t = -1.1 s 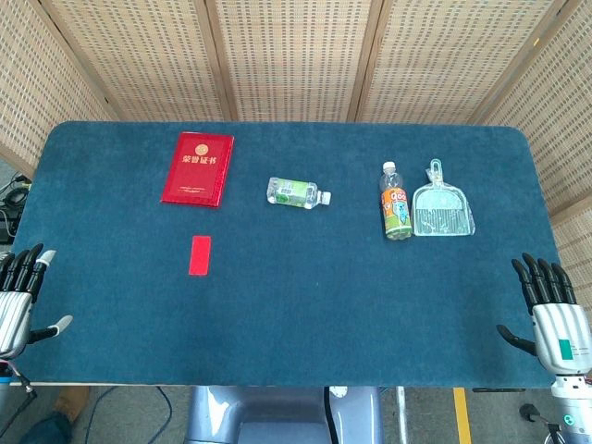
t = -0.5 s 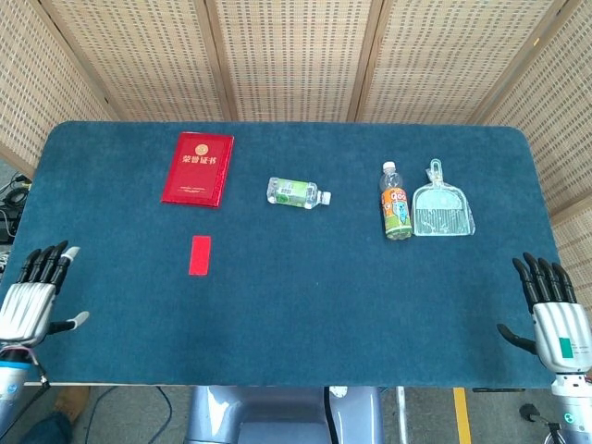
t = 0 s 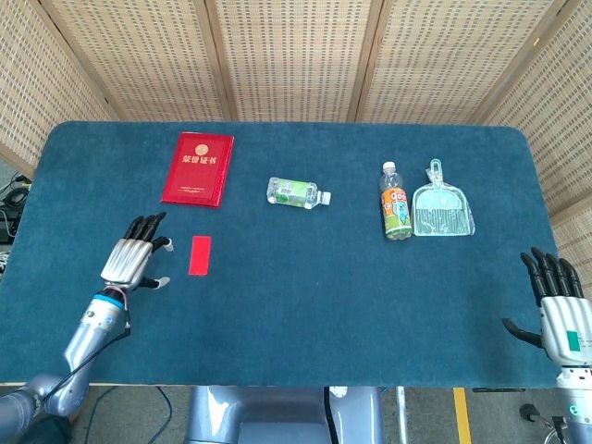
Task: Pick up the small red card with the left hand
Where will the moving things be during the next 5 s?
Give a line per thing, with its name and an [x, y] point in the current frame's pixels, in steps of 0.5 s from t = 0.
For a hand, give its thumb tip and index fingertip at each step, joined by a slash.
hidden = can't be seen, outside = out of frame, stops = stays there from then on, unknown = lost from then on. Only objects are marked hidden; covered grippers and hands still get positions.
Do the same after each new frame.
small red card: [200, 255] [200, 255] [200, 255] [200, 255] [200, 253] [200, 254] [200, 255] [200, 255] [200, 254] [200, 252] [201, 239]
left robot hand: [168, 279]/[171, 249] [192, 276]/[193, 252] [200, 276]/[200, 255] [200, 276]/[200, 255] [199, 267]/[199, 251] [197, 265]/[198, 251] [196, 270]/[197, 256] [196, 275]/[197, 262] [197, 272]/[197, 262] [197, 266]/[197, 261] [200, 248]/[201, 242]
right robot hand: [503, 320]/[522, 253] [509, 318]/[531, 251] [513, 317]/[537, 250] [513, 316]/[537, 249] [511, 317]/[535, 250] [511, 318]/[534, 251] stops

